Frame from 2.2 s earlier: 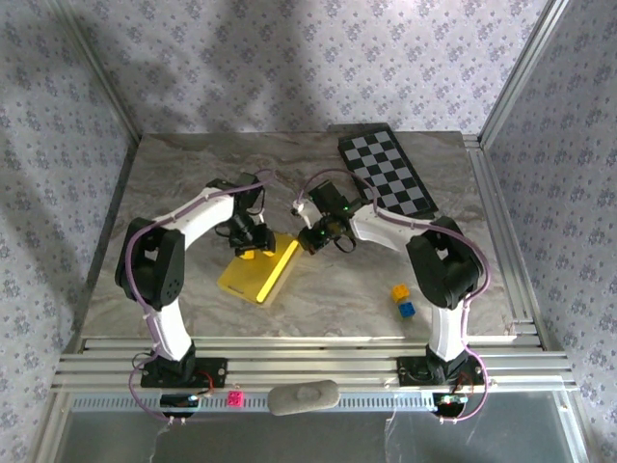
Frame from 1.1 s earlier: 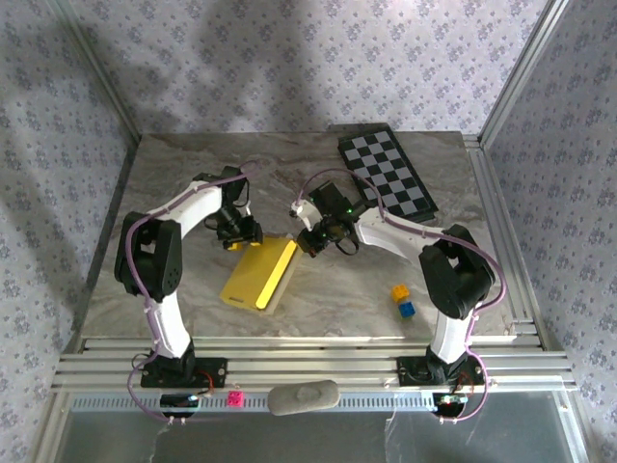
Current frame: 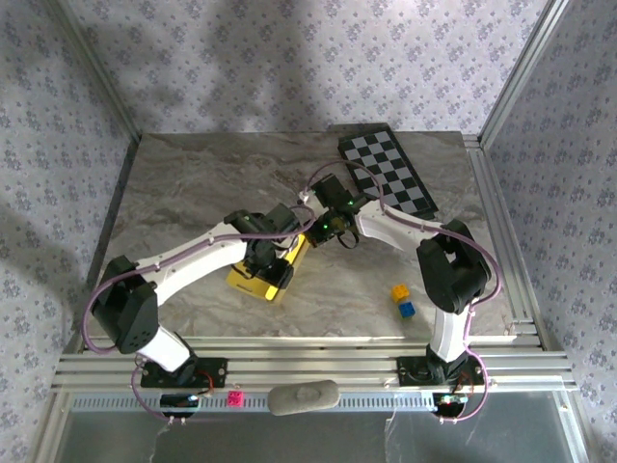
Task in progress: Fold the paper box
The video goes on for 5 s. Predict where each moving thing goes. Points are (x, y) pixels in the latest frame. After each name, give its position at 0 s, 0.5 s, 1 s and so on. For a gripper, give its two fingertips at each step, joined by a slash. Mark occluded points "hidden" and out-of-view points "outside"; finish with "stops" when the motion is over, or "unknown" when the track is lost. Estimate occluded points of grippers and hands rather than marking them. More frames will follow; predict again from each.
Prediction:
yellow paper box: (269, 265) (266, 265) (268, 263) (271, 259) (274, 252) (273, 255) (273, 259) (275, 262) stops
robot's left gripper: (266, 274)/(282, 281) (259, 272)/(272, 280) (256, 271)/(269, 279) (251, 269)/(264, 277) (249, 263)/(262, 270) (256, 263)/(269, 269) (263, 271)/(275, 278) (265, 274)/(277, 282) (266, 273)/(277, 282) (266, 274)/(278, 282) (277, 255)/(292, 262)
robot's right gripper: (308, 236)/(308, 236) (309, 243)/(309, 243) (310, 242)/(310, 242) (311, 243)/(311, 243) (314, 247)/(314, 247) (321, 249)/(321, 248) (316, 242)/(317, 242) (319, 244)/(319, 244) (321, 246)/(321, 246) (321, 247)/(321, 247) (324, 252)/(324, 252)

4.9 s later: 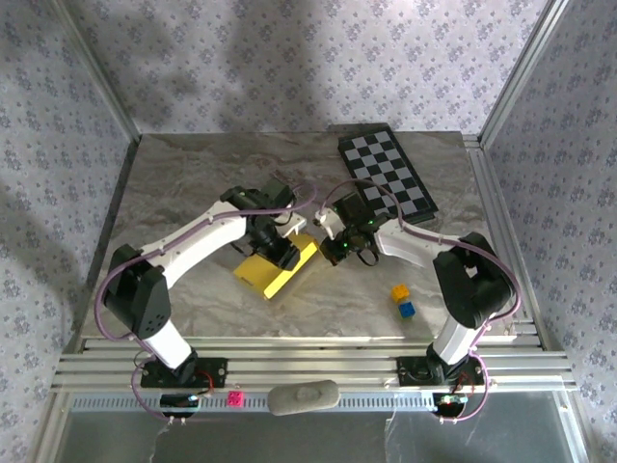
yellow paper box: (277, 263) (279, 267) (282, 271) (286, 273) (286, 271) (286, 271) (285, 265) stops
robot's left gripper: (277, 258)/(291, 266) (289, 253)/(302, 256) (296, 261)/(309, 265) (297, 263)/(310, 268) (300, 261)/(313, 267) (297, 260)/(311, 265) (285, 236)/(300, 237) (297, 254)/(311, 257) stops
robot's right gripper: (323, 251)/(324, 251) (324, 253)/(324, 253) (329, 261)/(329, 261) (331, 266)/(331, 266) (333, 268)/(333, 267) (334, 265)/(334, 265) (332, 256)/(332, 256) (332, 257)/(332, 257) (329, 258)/(334, 255) (327, 227)/(337, 227) (343, 243)/(349, 247)

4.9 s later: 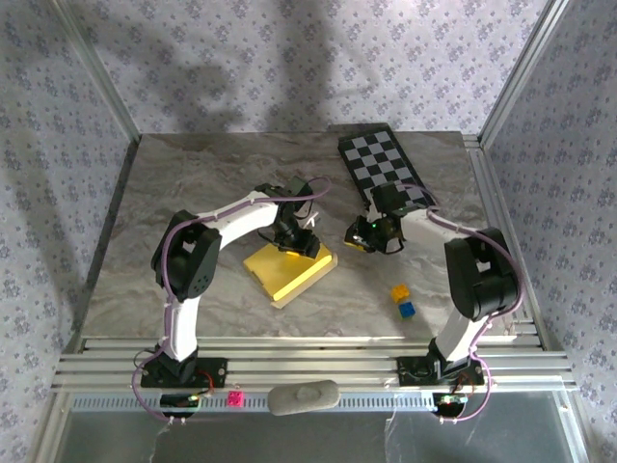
robot's left gripper: (299, 256)/(313, 258) (299, 256)/(313, 258) (299, 256)/(313, 258) (299, 256)/(313, 259) (299, 256)/(313, 259) (289, 248)/(318, 254) (236, 237)/(263, 224) (235, 243)/(261, 229) (236, 246)/(261, 231) (235, 250)/(260, 235) (248, 266)/(271, 250)
robot's right gripper: (347, 242)/(352, 245) (332, 244)/(340, 252) (329, 246)/(336, 256) (326, 246)/(333, 257) (326, 245)/(333, 256) (325, 243)/(333, 253) (349, 246)/(355, 257) (341, 265)/(345, 277) (339, 265)/(341, 277) (335, 264)/(337, 275) (327, 253)/(328, 262)

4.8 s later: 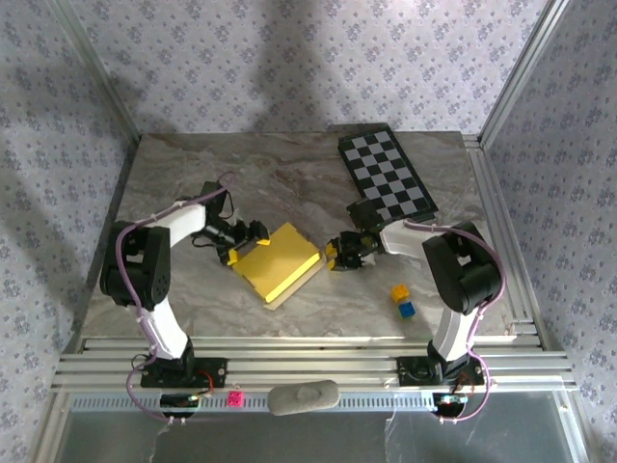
robot's left gripper: (245, 259)/(267, 244) (250, 265)/(272, 249) (253, 266)/(276, 250) (254, 266)/(277, 250) (255, 267)/(278, 251) (255, 266)/(278, 250) (255, 267)/(277, 250) (253, 267)/(274, 254) (246, 250)/(261, 245) (193, 130)/(206, 123) (276, 257)/(288, 264)
robot's right gripper: (328, 256)/(329, 265) (326, 251)/(327, 260) (329, 254)/(332, 264) (328, 254)/(332, 266) (323, 251)/(326, 259) (323, 251)/(325, 259) (322, 248)/(325, 259) (323, 251)/(327, 261) (331, 250)/(337, 262) (346, 210)/(357, 225) (350, 243)/(362, 256)

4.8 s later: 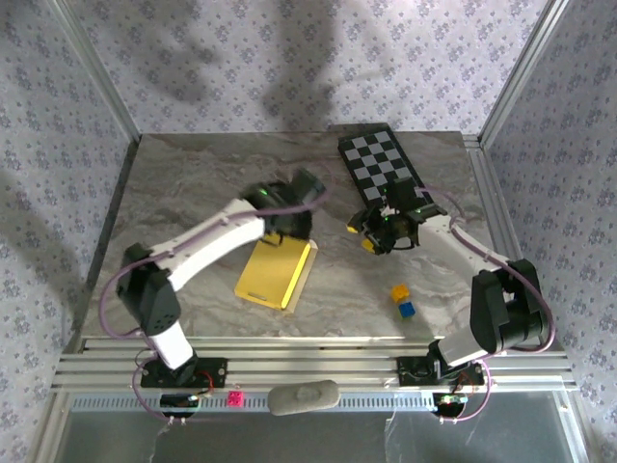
robot's left gripper: (289, 222)/(300, 225) (277, 265)/(289, 273) (280, 266)/(291, 275) (285, 261)/(303, 272) (285, 265)/(302, 275) (288, 270)/(293, 274) (287, 266)/(291, 269) (288, 256)/(290, 257) (293, 265)/(294, 265) stops
robot's right gripper: (351, 229)/(363, 243) (348, 244)/(359, 258) (348, 248)/(359, 261) (347, 250)/(358, 263) (347, 250)/(358, 263) (347, 250)/(358, 263) (347, 250)/(358, 263) (346, 248)/(357, 261) (333, 251)/(343, 264) (313, 250)/(318, 256) (313, 252)/(313, 253)

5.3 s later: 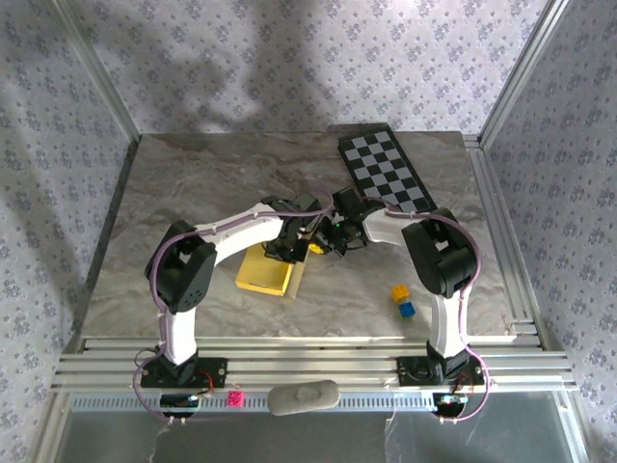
yellow paper box: (272, 258) (279, 253) (286, 248) (291, 244) (287, 247) (287, 251) (287, 252) (285, 250) (285, 249) (285, 249) (280, 236)
robot's left gripper: (290, 261)/(290, 261) (289, 248)/(289, 248) (290, 226)/(291, 225) (300, 236)/(300, 235) (303, 245)/(304, 245) (304, 249)/(305, 249) (306, 249)/(306, 249) (299, 243)/(308, 241) (281, 234)/(292, 229) (259, 246)/(269, 240) (255, 250)/(266, 244)
robot's right gripper: (310, 247)/(310, 247) (306, 228)/(306, 228) (310, 210)/(310, 210) (332, 229)/(341, 235) (322, 262)/(333, 270) (317, 279)/(324, 289) (310, 280)/(314, 290) (311, 281)/(311, 281) (320, 272)/(326, 285) (311, 274)/(315, 283) (313, 262)/(313, 262)

